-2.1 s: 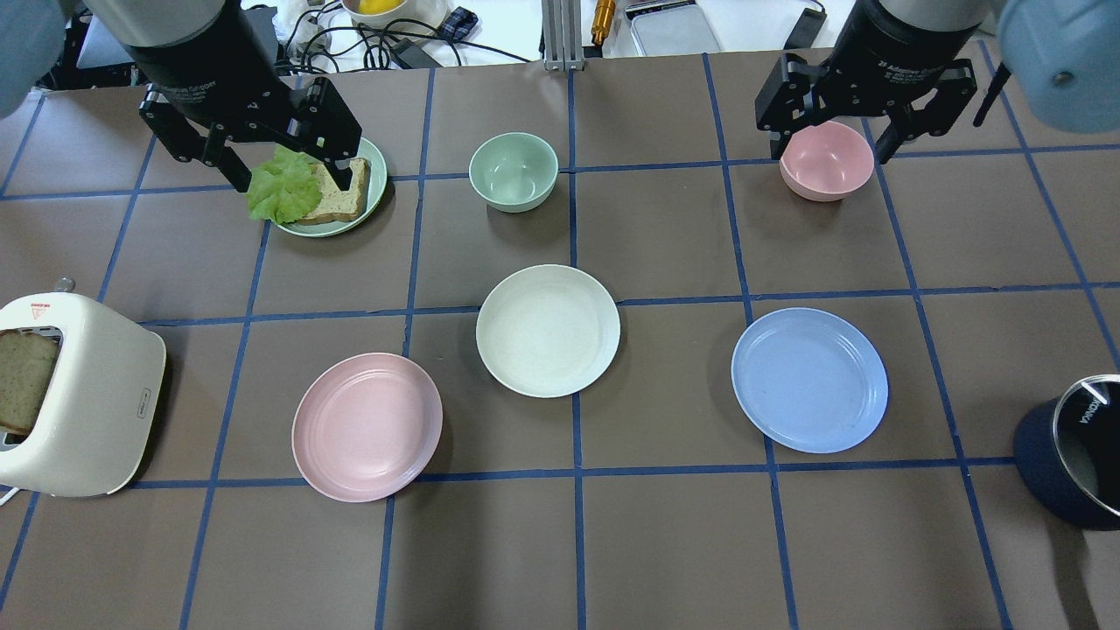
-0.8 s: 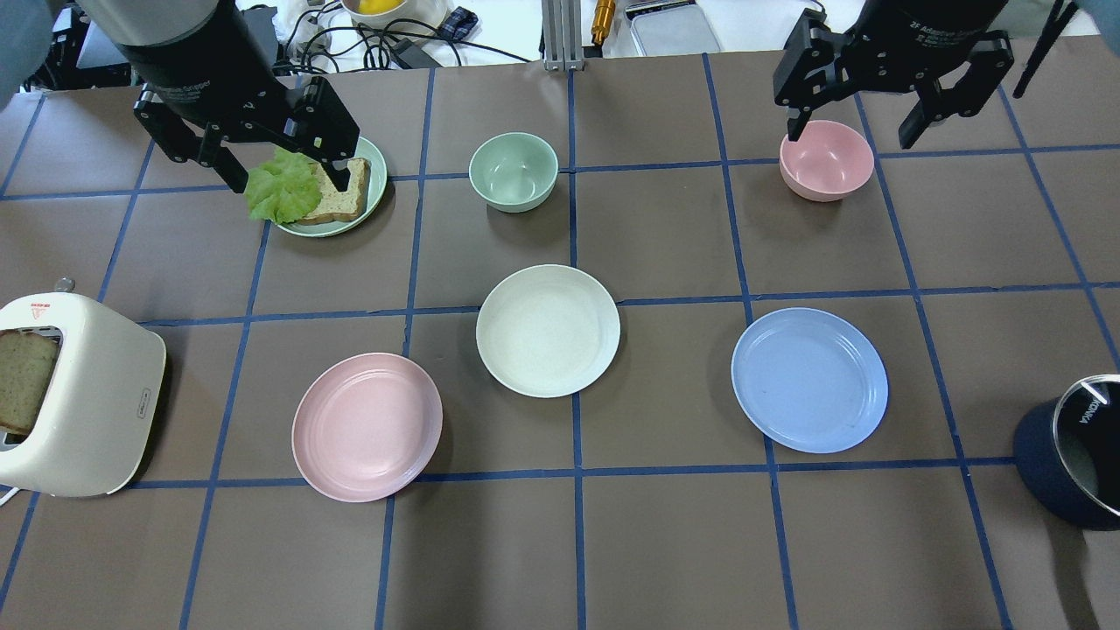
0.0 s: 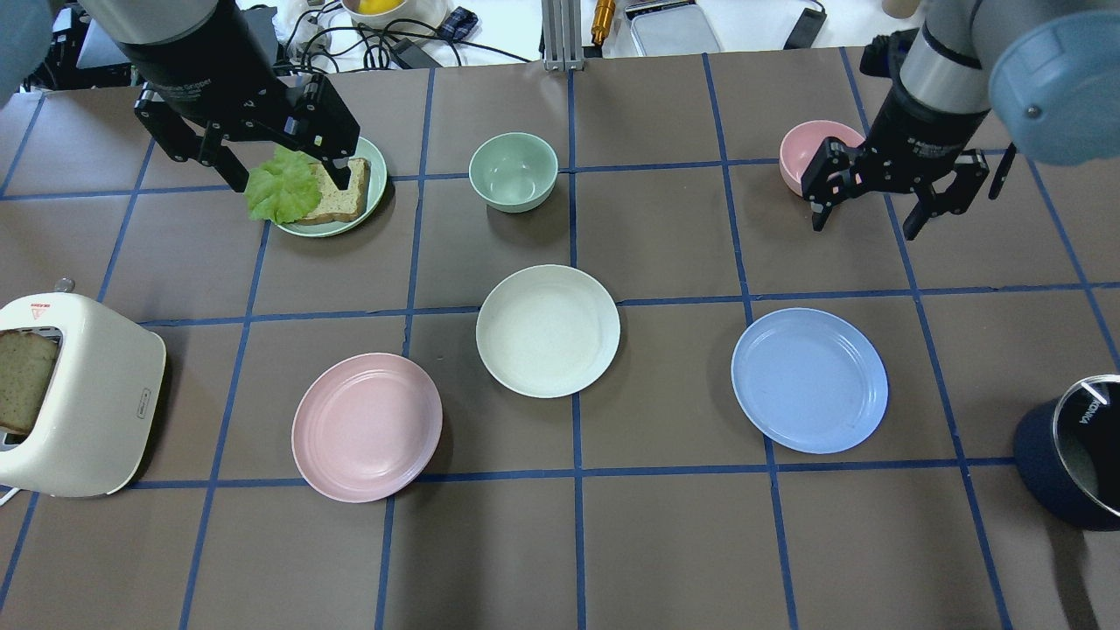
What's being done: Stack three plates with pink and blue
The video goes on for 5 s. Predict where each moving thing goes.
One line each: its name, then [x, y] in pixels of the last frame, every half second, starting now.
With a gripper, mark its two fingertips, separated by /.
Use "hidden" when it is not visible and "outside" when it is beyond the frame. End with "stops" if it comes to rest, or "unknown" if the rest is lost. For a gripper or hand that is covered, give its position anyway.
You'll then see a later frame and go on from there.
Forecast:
pink plate: [367, 427] [367, 427] [367, 427] [367, 427] [367, 427] [367, 427] [367, 427] [367, 427] [367, 427] [368, 408] [410, 373]
blue plate: [810, 380] [810, 380] [810, 380] [810, 380] [810, 380] [812, 380] [810, 364] [819, 339] [829, 320] [832, 310] [836, 293]
robot's left gripper: [249, 185]/[342, 182] [247, 185]/[342, 182] [247, 186]/[342, 184] [246, 186]/[341, 183] [250, 188]/[343, 187] [320, 253]/[399, 256] [376, 351]/[443, 358] [394, 414]/[459, 418] [430, 436]/[464, 440] [438, 431]/[441, 431] [449, 360]/[451, 360]
robot's right gripper: [819, 226]/[903, 235] [844, 308]/[919, 314] [856, 350]/[926, 356] [847, 369]/[907, 378] [851, 380]/[898, 387] [874, 385]/[881, 386] [878, 364]/[882, 365] [891, 337]/[894, 338] [902, 315]/[906, 316] [902, 312]/[906, 312] [914, 288]/[917, 289]

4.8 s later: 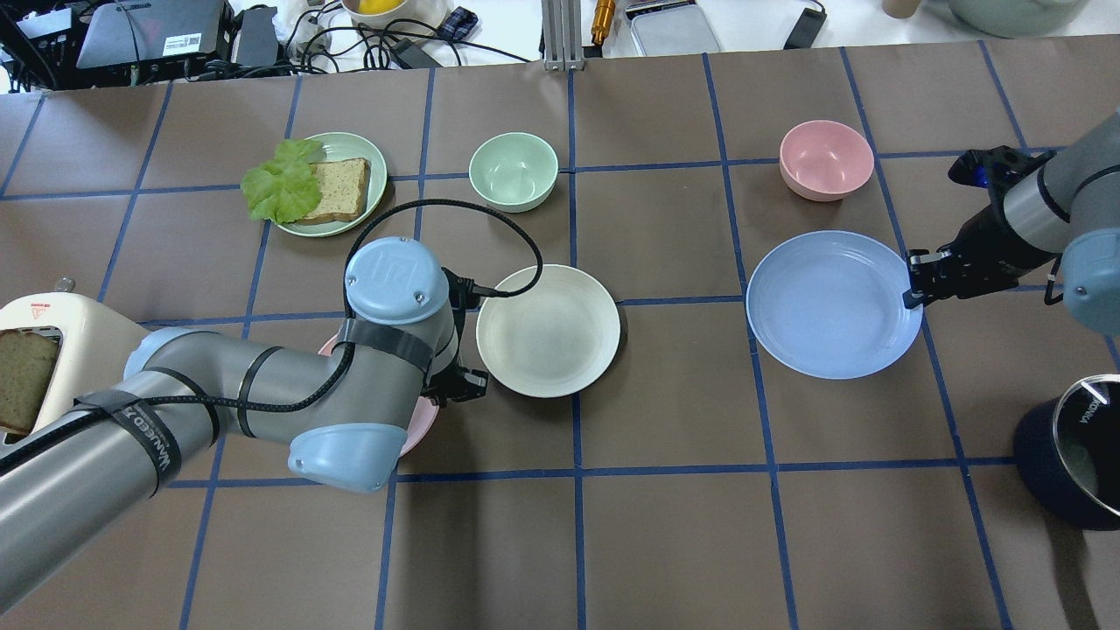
pink plate: [369, 392] [451, 354] [529, 317] [540, 326] stops
blue plate: [835, 304] [837, 281] [840, 259] [840, 258] [836, 259] [825, 256] [764, 262] [675, 274] [584, 280] [553, 295] [550, 310]
robot's left gripper: [439, 401]/[442, 402] [483, 322]/[485, 322] [599, 302]/[601, 302] [617, 321]/[619, 321] [612, 325]/[616, 325] [576, 285]/[620, 285] [480, 228]/[554, 230] [390, 196]/[476, 186] [313, 201]/[405, 191] [293, 221]/[387, 217] [283, 224]/[378, 220]
robot's right gripper: [907, 303]/[911, 303] [921, 270]/[924, 270] [917, 252]/[920, 253] [916, 251]/[920, 251] [912, 252]/[916, 252] [906, 252]/[909, 252] [844, 258]/[847, 258] [752, 277]/[756, 278] [653, 288]/[657, 290] [614, 308]/[617, 309] [618, 301]/[638, 309]

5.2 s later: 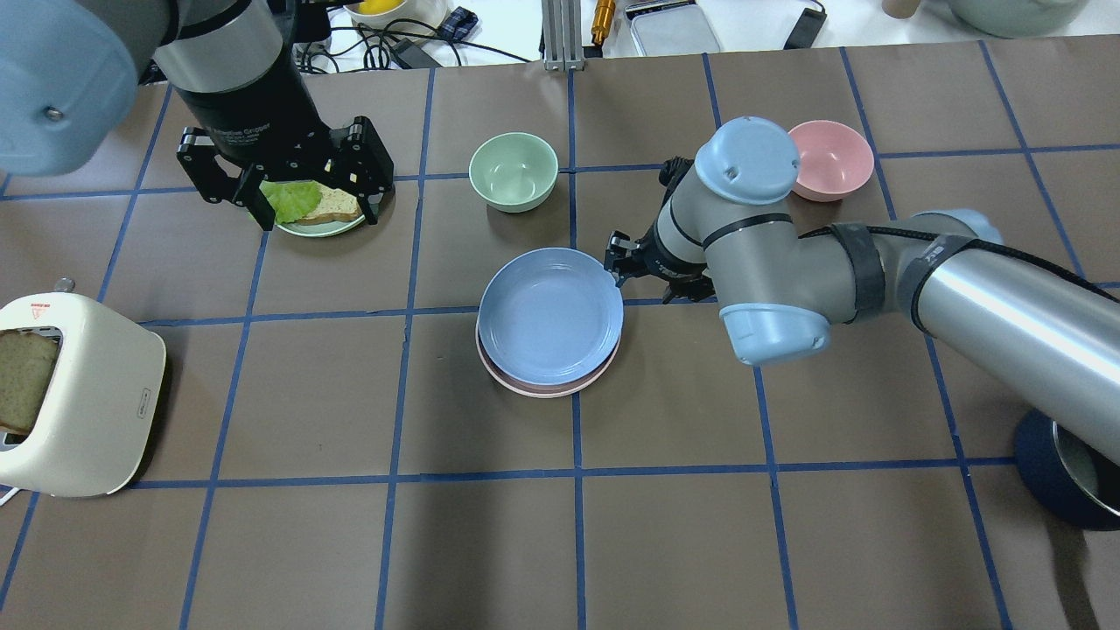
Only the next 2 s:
robot's right gripper: [626, 280]/[663, 294] [697, 188]/[768, 201] [773, 142]/[858, 141] [789, 152]/[883, 149] [784, 157]/[877, 154]

